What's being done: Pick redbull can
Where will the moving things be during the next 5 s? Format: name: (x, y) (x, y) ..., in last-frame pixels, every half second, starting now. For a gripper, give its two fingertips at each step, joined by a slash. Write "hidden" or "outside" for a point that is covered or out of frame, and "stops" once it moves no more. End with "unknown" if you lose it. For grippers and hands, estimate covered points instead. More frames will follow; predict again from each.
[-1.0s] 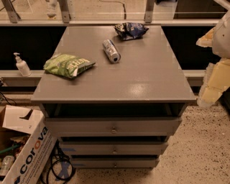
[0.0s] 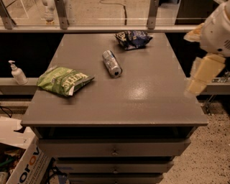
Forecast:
silver and blue Red Bull can: (112, 64) (112, 64) (112, 64) (112, 64) (112, 64) (112, 64) (112, 64) (112, 64) (112, 64) (111, 61) (110, 58)
robot gripper with yellow fingers: (187, 96)/(184, 38) (170, 92)/(169, 38) (152, 88)/(154, 39) (138, 84)/(142, 39) (129, 80)/(138, 41) (122, 79)/(134, 44) (116, 81)/(129, 49) (110, 82)/(122, 52) (104, 80)/(114, 55) (108, 74)/(115, 54) (112, 67)/(116, 53)

